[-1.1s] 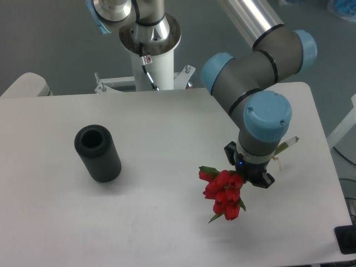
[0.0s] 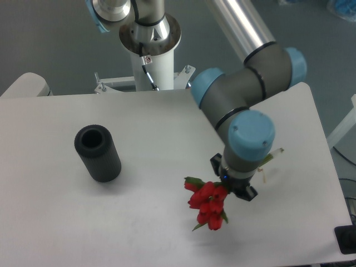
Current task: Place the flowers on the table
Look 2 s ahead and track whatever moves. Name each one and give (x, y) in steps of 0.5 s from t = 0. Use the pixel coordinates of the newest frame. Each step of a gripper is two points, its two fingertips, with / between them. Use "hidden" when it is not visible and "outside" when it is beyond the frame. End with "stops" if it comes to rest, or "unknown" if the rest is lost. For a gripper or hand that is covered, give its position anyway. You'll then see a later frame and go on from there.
red tulip bouquet: (225, 192) (203, 196) (181, 200) (159, 204) (159, 204)
robot gripper: (232, 180)/(238, 187) (211, 185)/(217, 192) (190, 189)/(196, 196) (169, 194)/(175, 201) (189, 185)/(203, 202)

